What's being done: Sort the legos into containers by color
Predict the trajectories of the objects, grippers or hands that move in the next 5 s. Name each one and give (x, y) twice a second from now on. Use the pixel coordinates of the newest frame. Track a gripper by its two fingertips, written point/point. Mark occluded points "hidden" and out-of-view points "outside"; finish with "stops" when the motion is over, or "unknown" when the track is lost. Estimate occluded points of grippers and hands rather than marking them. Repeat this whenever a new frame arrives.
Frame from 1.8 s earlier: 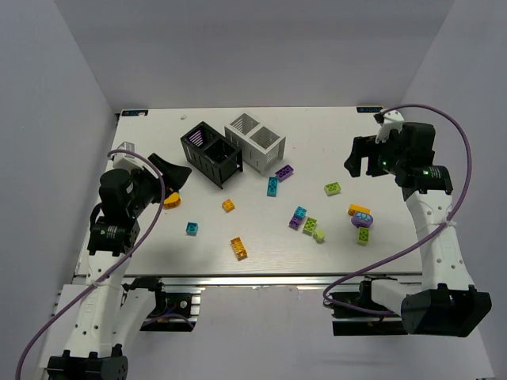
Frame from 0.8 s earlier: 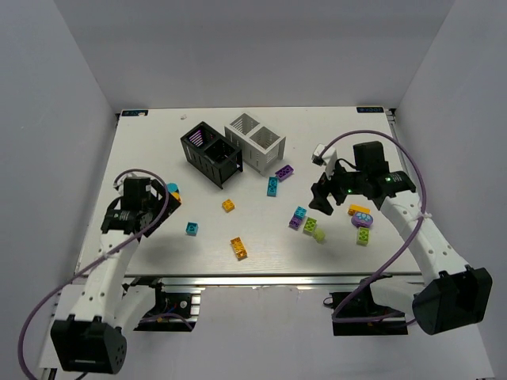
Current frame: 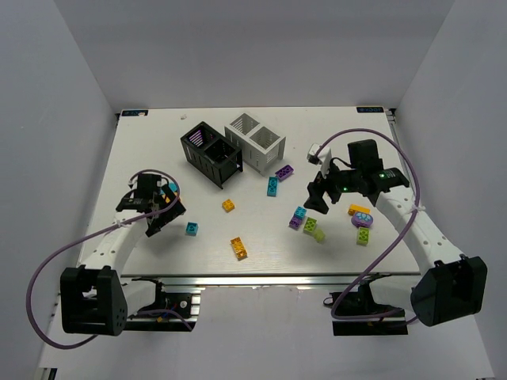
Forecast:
rounded orange lego: (172, 200) (172, 200) (172, 200) (172, 200) (172, 200) (183, 196) (208, 198) (237, 210) (242, 210) stops
rounded teal lego: (170, 189) (170, 189) hidden hidden hidden hidden (208, 183) (238, 194) (245, 195) (244, 194) (244, 190)
robot's left gripper: (159, 228)/(180, 213) (160, 224)/(182, 212) (160, 212)/(182, 202) (158, 207)/(180, 199) (161, 202)/(180, 195) (165, 200)/(182, 194) (203, 197)/(216, 192) (233, 203)/(247, 206) (235, 203)/(251, 207) stops
robot's right gripper: (304, 204)/(314, 184) (303, 204)/(313, 184) (302, 202)/(312, 182) (302, 201)/(312, 180) (301, 201)/(311, 181) (301, 201)/(312, 181) (283, 185)/(296, 178) (245, 184)/(261, 186) (239, 187)/(254, 191) (239, 191)/(251, 194) (239, 191)/(245, 192)

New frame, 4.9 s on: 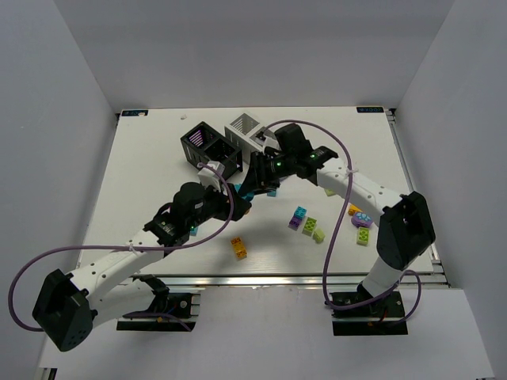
rounded orange lego: (242, 208) (238, 214) (227, 192) (207, 147) (203, 130) (203, 131) (202, 141) (202, 146) stops
rounded teal lego: (244, 192) (248, 174) (262, 154) (271, 158) (274, 163) (275, 167) (276, 168) (264, 164) (232, 152) (218, 149) (219, 154)
robot's left gripper: (235, 200)/(250, 204) (230, 206)/(246, 209) (215, 188)/(233, 185) (192, 140)/(209, 129) (190, 129)/(206, 119) (193, 133)/(208, 123) (190, 133)/(210, 120) (186, 129)/(187, 128) (165, 194)/(184, 178) (165, 214)/(183, 197) (167, 220)/(185, 203)
robot's right gripper: (239, 192)/(246, 193) (245, 174)/(252, 175) (261, 155)/(267, 153) (272, 161)/(277, 155) (274, 168)/(279, 161) (275, 170)/(280, 164) (276, 172)/(281, 166) (270, 171)/(273, 162) (229, 156)/(231, 146) (223, 151)/(225, 141) (222, 156)/(226, 136)

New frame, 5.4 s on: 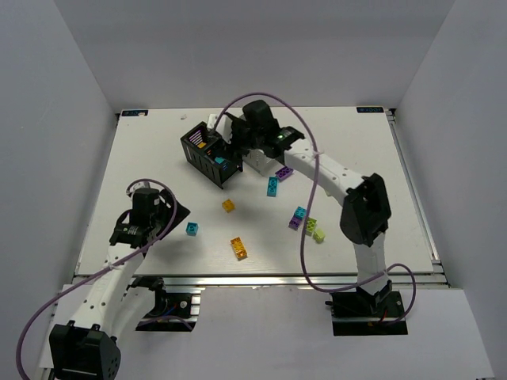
square teal lego: (192, 229) (191, 228) (188, 227) (185, 228) (185, 228) (186, 228) (194, 222) (206, 192) (218, 148) (222, 154) (227, 165)
robot's left gripper: (173, 224)/(188, 211) (181, 229)/(198, 220) (182, 227)/(200, 223) (177, 220)/(198, 216) (176, 225)/(197, 223) (180, 227)/(198, 226) (188, 228)/(198, 226) (206, 185)/(215, 182) (219, 149)/(228, 147) (211, 148)/(227, 144) (196, 148)/(221, 139)
robot's right gripper: (223, 156)/(228, 132) (258, 202)/(260, 176) (277, 195)/(284, 174) (277, 195)/(284, 174) (277, 195)/(284, 175) (280, 193)/(287, 173) (280, 193)/(287, 173) (286, 183)/(286, 183) (287, 184)/(289, 180) (286, 189)/(293, 174) (291, 190)/(301, 175)

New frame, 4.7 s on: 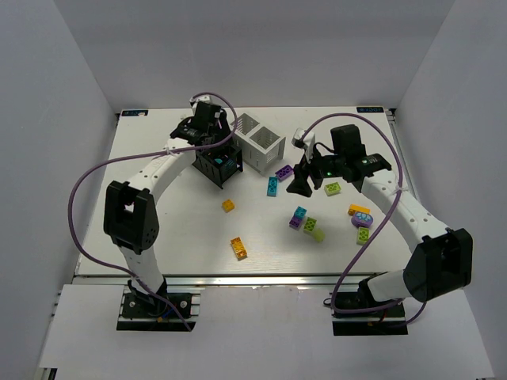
square teal lego: (300, 212) (300, 212) hidden hidden hidden hidden (283, 186) (273, 179) stops
purple lego: (296, 221) (296, 221) (296, 221) (296, 221) (297, 220) (291, 209) (279, 192) (266, 185) (259, 184) (259, 184) (257, 167)
robot's left gripper: (209, 147)/(228, 141) (183, 158)/(207, 146) (176, 209)/(194, 194) (180, 210)/(197, 194) (181, 208)/(198, 193) (203, 201)/(217, 190) (236, 193)/(242, 186) (250, 189)/(251, 183) (258, 189)/(256, 185) (260, 190)/(258, 188) (262, 192)/(260, 189)
robot's right gripper: (287, 189)/(294, 174) (295, 204)/(308, 188) (301, 218)/(310, 203) (297, 216)/(304, 203) (297, 216)/(303, 206) (296, 211)/(299, 205) (279, 187)/(280, 176) (269, 183)/(271, 172) (263, 182)/(265, 170) (262, 183)/(263, 171) (265, 185)/(267, 174)

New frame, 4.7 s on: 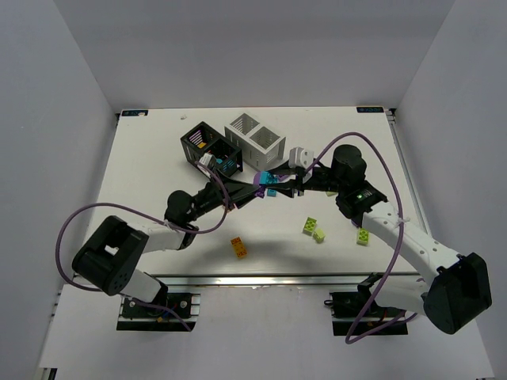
square teal lego: (268, 178) (273, 179) (277, 181) (282, 183) (284, 184) (283, 185) (282, 186) (264, 168) (226, 152) (218, 150) hidden
purple lego: (260, 184) (256, 157) (252, 130) (247, 111) (244, 121) (242, 121) (244, 126) hidden hidden hidden hidden
robot's left gripper: (261, 192)/(259, 188) (258, 191)/(256, 188) (247, 169)/(248, 166) (242, 116)/(249, 113) (239, 123)/(247, 120) (240, 117)/(248, 115) (238, 118)/(254, 113) (190, 130)/(215, 121) (170, 200)/(190, 185) (169, 212)/(187, 195) (176, 213)/(192, 198)
robot's right gripper: (263, 184)/(264, 172) (265, 186)/(268, 174) (271, 181)/(275, 169) (281, 189)/(284, 178) (281, 190)/(284, 179) (281, 190)/(284, 179) (280, 192)/(283, 181) (262, 173)/(266, 164) (223, 155)/(228, 149) (216, 153)/(221, 147) (211, 155)/(223, 138)

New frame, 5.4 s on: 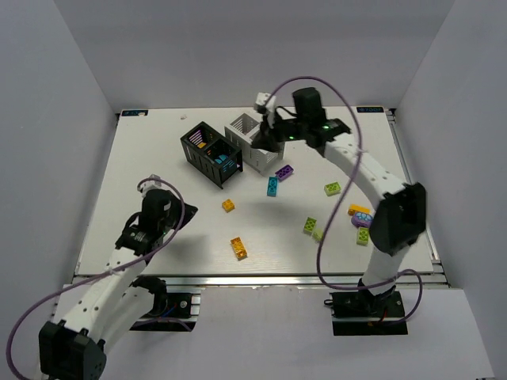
square orange lego: (228, 205) (229, 205) (229, 206) (230, 206) (233, 207) (245, 208) hidden (229, 139) (208, 135) (201, 139) (203, 142)
robot's left gripper: (196, 208)/(196, 208) (204, 217)/(222, 206) (215, 210)/(234, 199) (219, 205)/(236, 197) (223, 205)/(233, 200) (235, 206)/(244, 203) (255, 166)/(265, 163) (223, 137)/(232, 133) (198, 130)/(207, 127) (190, 132)/(200, 128) (187, 134)/(204, 127)
robot's right gripper: (250, 147)/(250, 145) (288, 190)/(298, 170) (291, 191)/(302, 173) (291, 191)/(303, 173) (292, 191)/(303, 173) (296, 186)/(303, 175) (301, 177)/(301, 177) (301, 178)/(301, 178) (301, 184)/(301, 183) (298, 190)/(303, 181) (292, 197)/(296, 183)

